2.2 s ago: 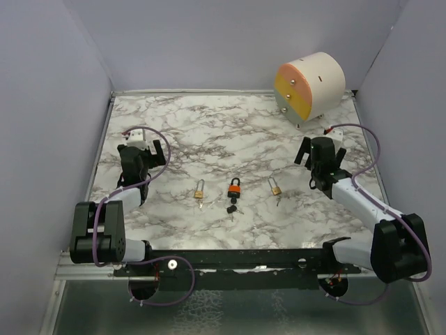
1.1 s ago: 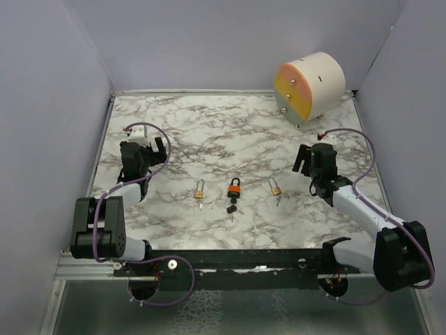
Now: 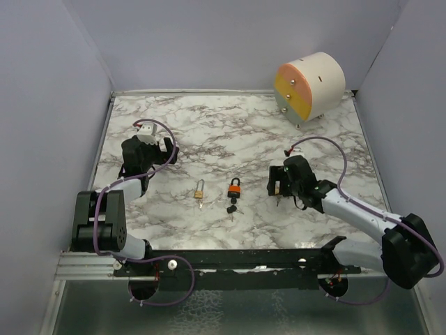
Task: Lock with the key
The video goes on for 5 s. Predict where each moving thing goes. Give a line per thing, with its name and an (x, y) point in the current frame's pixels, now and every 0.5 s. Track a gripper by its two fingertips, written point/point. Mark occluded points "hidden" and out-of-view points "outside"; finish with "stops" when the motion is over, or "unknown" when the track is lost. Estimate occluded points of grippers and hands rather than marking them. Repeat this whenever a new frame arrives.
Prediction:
brass long-shackle padlock: (275, 187) hidden hidden hidden hidden hidden hidden (247, 142) (254, 146) (264, 147) (262, 151)
small silver key: (278, 200) (278, 200) (278, 200) (278, 200) (278, 200) hidden hidden hidden hidden hidden (263, 173)
robot's left gripper: (158, 145)/(178, 147) (158, 145)/(178, 147) (158, 145)/(178, 147) (158, 146)/(178, 148) (158, 146)/(178, 148) (157, 147)/(178, 149) (157, 147)/(177, 149) (156, 137)/(177, 140) (173, 117)/(194, 125) (183, 105)/(202, 118) (210, 119)/(214, 125)
robot's right gripper: (269, 187)/(289, 186) (269, 192)/(288, 191) (270, 191)/(285, 190) (269, 192)/(279, 191) (266, 190)/(278, 190) (268, 189)/(275, 190) (258, 179)/(265, 178) (245, 150)/(252, 147) (249, 155)/(255, 150) (268, 152)/(274, 147) (263, 157)/(268, 152)

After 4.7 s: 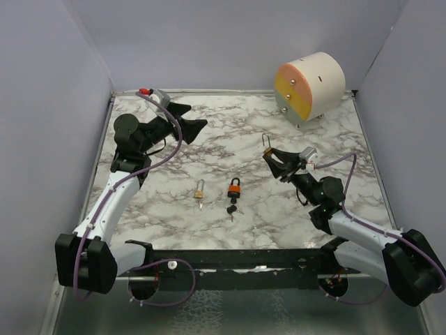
brass long-shackle padlock: (267, 146) (259, 154) (254, 156) (250, 157) (250, 158) (249, 158) (250, 157) (251, 156) (251, 155) (251, 154) (249, 145)
robot's left gripper: (192, 107)/(206, 120) (219, 128)/(221, 133) (230, 139)/(230, 142) (238, 150)/(238, 157) (239, 149)/(240, 156) (242, 145)/(242, 152) (243, 145)/(243, 151) (245, 147)/(245, 152) (246, 147)/(246, 151) (247, 147)/(247, 148) (249, 140)/(249, 141)
robot's right gripper: (266, 153)/(271, 149) (259, 162)/(263, 156) (253, 162)/(257, 155) (252, 165)/(255, 158) (252, 166)/(255, 158) (251, 166)/(254, 158) (251, 166)/(254, 158) (251, 164)/(254, 157) (251, 162)/(254, 155) (251, 162)/(254, 155) (248, 153)/(252, 146)

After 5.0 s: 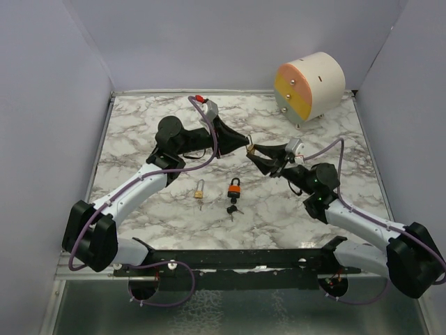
brass long-shackle padlock: (249, 145) (249, 147) (251, 148) (252, 147) (251, 147) (252, 146) (256, 144) (257, 143) (261, 138) stops
robot's left gripper: (249, 140)/(249, 141) (251, 143)/(251, 144) (251, 144)/(251, 145) (251, 145)/(251, 145) (250, 145)/(250, 146) (251, 144)/(251, 145) (256, 145)/(256, 146) (257, 144)/(257, 145) (262, 136)/(263, 137) stops
robot's right gripper: (248, 153)/(252, 146) (246, 153)/(251, 147) (249, 155)/(254, 148) (249, 154)/(254, 148) (248, 153)/(253, 146) (250, 152)/(256, 145) (252, 150)/(257, 143) (253, 149)/(258, 143) (257, 145)/(263, 139) stops

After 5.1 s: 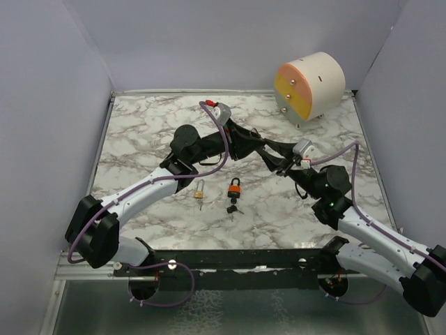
brass long-shackle padlock: (259, 139) (253, 138) (250, 139) (251, 140) (251, 140) (247, 139) (242, 136) (242, 135) (249, 141) (253, 145) (254, 147)
small silver key: hidden hidden hidden hidden hidden (251, 150) (247, 148) (247, 147) (253, 154) (257, 158) (258, 159)
robot's left gripper: (260, 135)/(263, 139) (253, 136)/(256, 139) (242, 124)/(247, 128) (248, 124)/(254, 129) (255, 130)/(256, 130) (253, 130)/(253, 131) (245, 124)/(245, 124) (246, 126)/(247, 126) (257, 135)/(257, 135) (259, 137)/(260, 138) (261, 141)/(261, 142)
robot's right gripper: (256, 147)/(262, 140) (252, 146)/(258, 140) (251, 147)/(257, 140) (252, 146)/(258, 140) (253, 145)/(258, 139) (251, 150)/(266, 135) (279, 131)/(300, 123) (280, 132)/(299, 124) (270, 155)/(277, 141) (263, 161)/(265, 151) (258, 161)/(260, 153)

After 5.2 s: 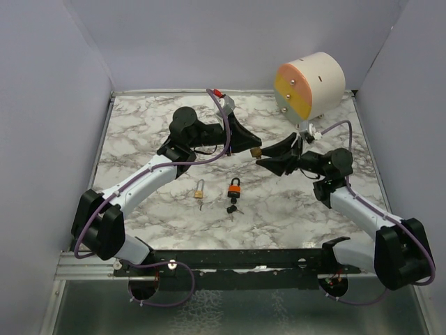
brass long-shackle padlock: (254, 147) (254, 147) (254, 145) (253, 142) (249, 136) (252, 150) (261, 177) (266, 173) stops
small silver key: (259, 159) hidden hidden (260, 155) (272, 146) (283, 145) (291, 150) (290, 162) (289, 164) (286, 165) (281, 166)
robot's left gripper: (261, 141)/(261, 141) (261, 141)/(261, 141) (261, 139)/(261, 139) (260, 135)/(260, 135) (254, 105)/(254, 106) (257, 152)/(257, 152) (268, 172)/(268, 172) (273, 167)/(274, 168) (268, 160)/(278, 169) (260, 142)/(271, 152) (240, 136)/(255, 147)
robot's right gripper: (257, 160)/(258, 152) (252, 157)/(253, 154) (252, 157)/(252, 155) (253, 155)/(253, 154) (257, 163)/(258, 161) (286, 143)/(288, 142) (291, 156)/(292, 156) (290, 168)/(292, 169) (289, 171)/(291, 171) (288, 174)/(289, 174) (281, 172)/(282, 172)

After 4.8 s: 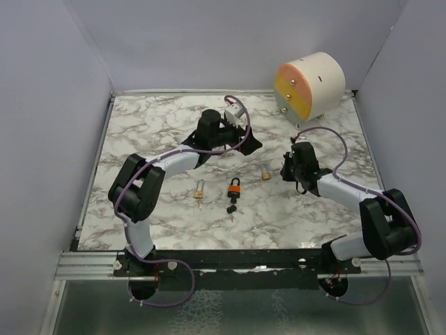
robot's left gripper: (247, 133)/(261, 144) (232, 134)/(248, 145) (231, 134)/(247, 144) (221, 135)/(238, 145) (211, 142)/(229, 151) (187, 143)/(209, 148) (177, 145)/(201, 147) stops
robot's right gripper: (283, 172)/(284, 172) (278, 173)/(281, 173) (274, 167)/(284, 167) (269, 147)/(291, 145) (245, 168)/(266, 160) (229, 184)/(252, 176) (228, 192)/(251, 184) (225, 194)/(245, 187) (227, 195)/(243, 191) (232, 194)/(241, 192) (231, 194)/(241, 192)

